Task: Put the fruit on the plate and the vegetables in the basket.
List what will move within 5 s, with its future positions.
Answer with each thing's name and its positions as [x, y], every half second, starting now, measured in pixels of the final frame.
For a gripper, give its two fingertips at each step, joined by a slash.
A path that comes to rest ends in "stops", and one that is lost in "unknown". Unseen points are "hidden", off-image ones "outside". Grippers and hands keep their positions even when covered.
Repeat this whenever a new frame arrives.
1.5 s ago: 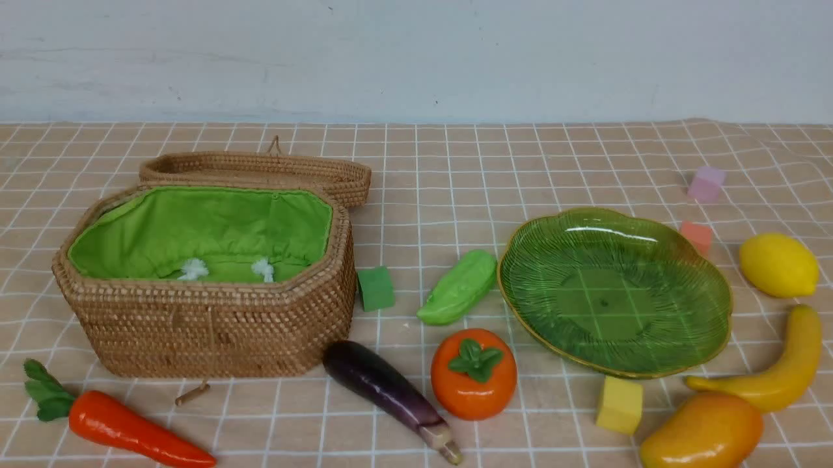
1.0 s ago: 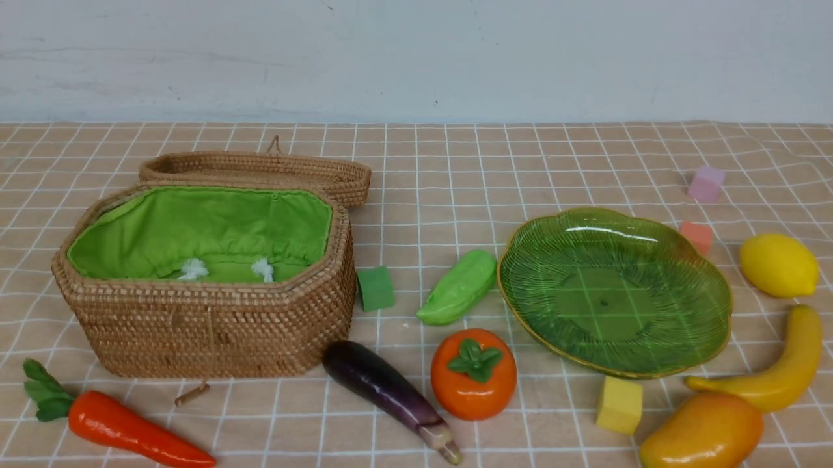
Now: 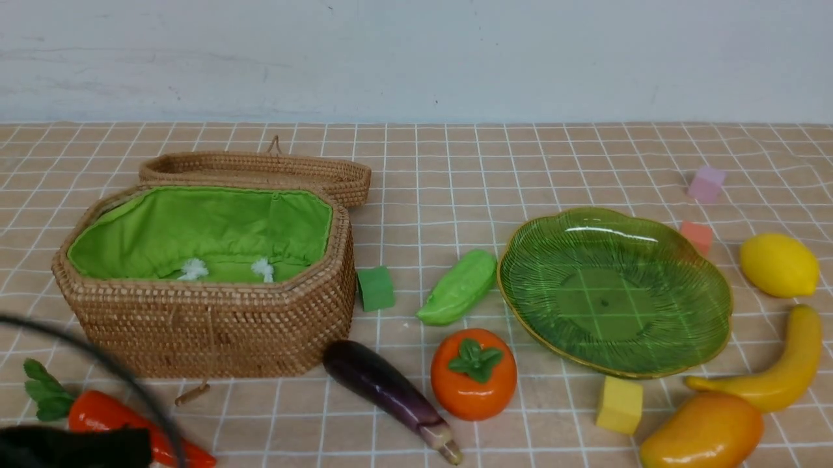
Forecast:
orange carrot: [120, 421] [120, 421] [120, 421] [115, 426] [102, 415] [125, 316] [172, 208] hidden hidden hidden hidden
robot's left gripper: [138, 447]/[138, 447] [176, 439]/[176, 439] [188, 429]/[188, 430] [137, 402]/[137, 464] [132, 437]/outside [118, 211]/[131, 253] [209, 183]/[228, 240] [386, 302]/[388, 339] [417, 364]/[403, 418] [400, 399]/[387, 434] [307, 216]/[306, 261]

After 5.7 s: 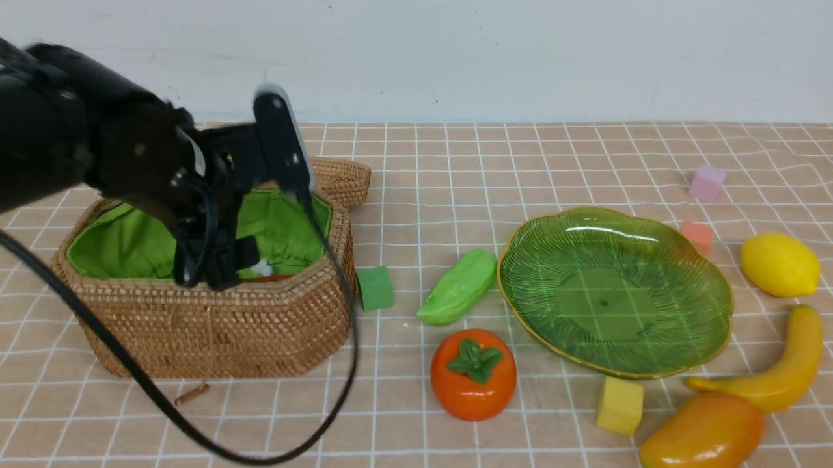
orange persimmon: [474, 374] [474, 374] hidden hidden [622, 281] [625, 302] [634, 322] [645, 331] stops
green bitter gourd: [458, 287] [458, 287] [458, 287] [458, 287] [458, 287] [458, 287] [458, 287] [458, 287] [450, 285] [346, 272] [241, 260]
robot's left gripper: [229, 189]/[248, 258] [506, 378]/[519, 418] [481, 338]/[502, 405] [467, 348]/[483, 399] [575, 234]/[609, 282] [617, 296]/[648, 336] [584, 227]/[631, 282] [455, 253]/[486, 283] [435, 284]/[460, 316] [385, 179]/[412, 213] [180, 215]/[196, 257]

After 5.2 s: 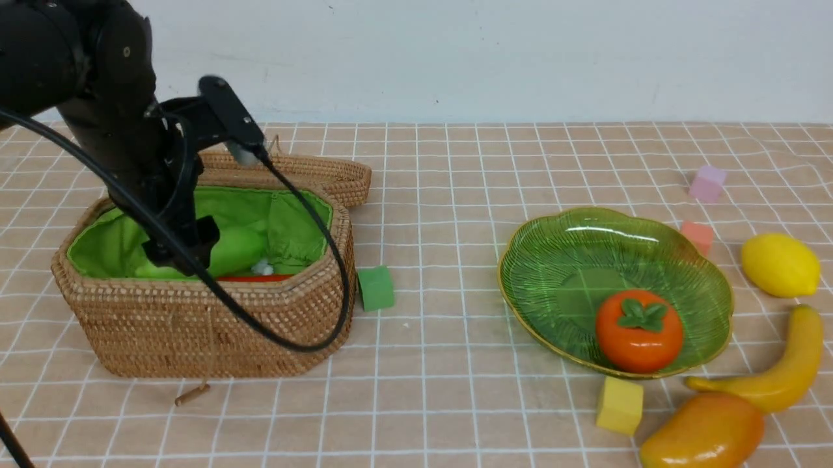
orange mango: [703, 434] [703, 434] [703, 434] [712, 434] [734, 328] [682, 268] [669, 268] [659, 272] [655, 262] [654, 256] [653, 251]
yellow lemon: [778, 265] [778, 265] [778, 265] [778, 265] [778, 265] [778, 265] [766, 256] [754, 246] [747, 241] stops
robot's left gripper: [168, 210]/[198, 266] [301, 266]/[301, 266] [329, 462]/[329, 462] [327, 464]/[327, 464] [335, 450]/[335, 450] [331, 444]/[331, 444] stops
robot's right gripper: outside [775, 413]/[801, 410] [704, 382]/[773, 405] [666, 428]/[739, 455] [676, 293]/[747, 302] [638, 238]/[703, 237] [768, 227]/[832, 231] [730, 244]/[783, 250] [728, 240]/[778, 246] [753, 262]/[770, 265] [749, 214]/[809, 217]

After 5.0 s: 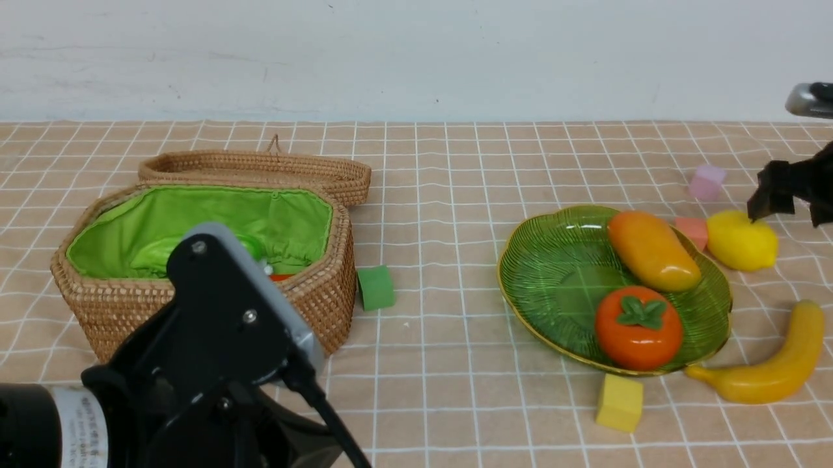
yellow lemon: [742, 241] [761, 249] [773, 254] [776, 256] [777, 261] [617, 202] [585, 254] [565, 286] stops
yellow banana: [776, 367] [776, 367] [776, 367] [776, 367] [776, 367] [776, 367] [776, 367] [776, 367] [773, 357] [754, 283] [713, 233]
robot's left gripper: [327, 449]/[328, 449] [321, 457]/[321, 458] [321, 457]/[321, 458] [321, 457]/[322, 458] [318, 453]/[319, 454] [323, 446]/[324, 446] [322, 449]/[322, 449] [318, 463]/[318, 464] stops
robot's right gripper: [749, 214]/[809, 217] [705, 233]/[751, 227] [716, 242]/[765, 236] [731, 251]/[785, 252] [733, 266]/[781, 268] [559, 211]/[601, 210] [526, 264]/[580, 247] [746, 282]/[782, 286] [760, 354]/[816, 383] [774, 290]/[810, 301] [691, 236]/[710, 220]

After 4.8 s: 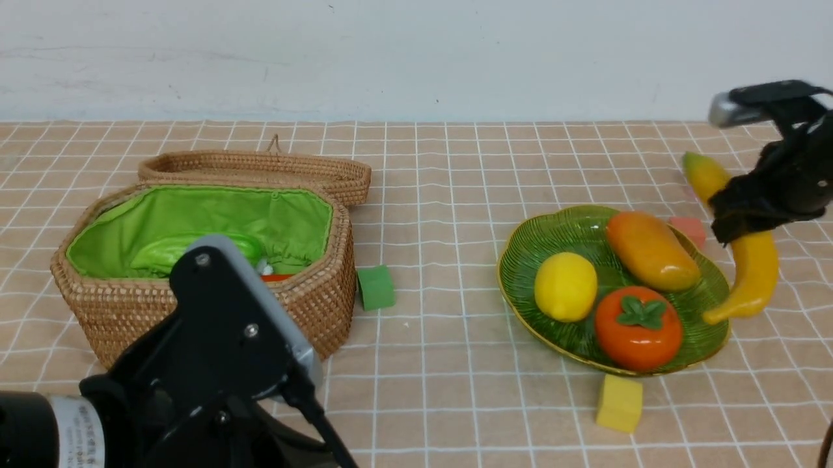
yellow banana: [742, 239] [681, 232] [658, 256] [630, 285] stops
robot's left gripper: [321, 465]/[322, 466] [322, 462]/[324, 464] [323, 462]/[324, 464] [258, 431]/[258, 431] outside outside outside outside outside outside outside
robot's right gripper: [713, 235]/[740, 228] [639, 235]/[649, 212] [639, 247]/[654, 212] [761, 237]/[766, 235] outside outside outside outside stops

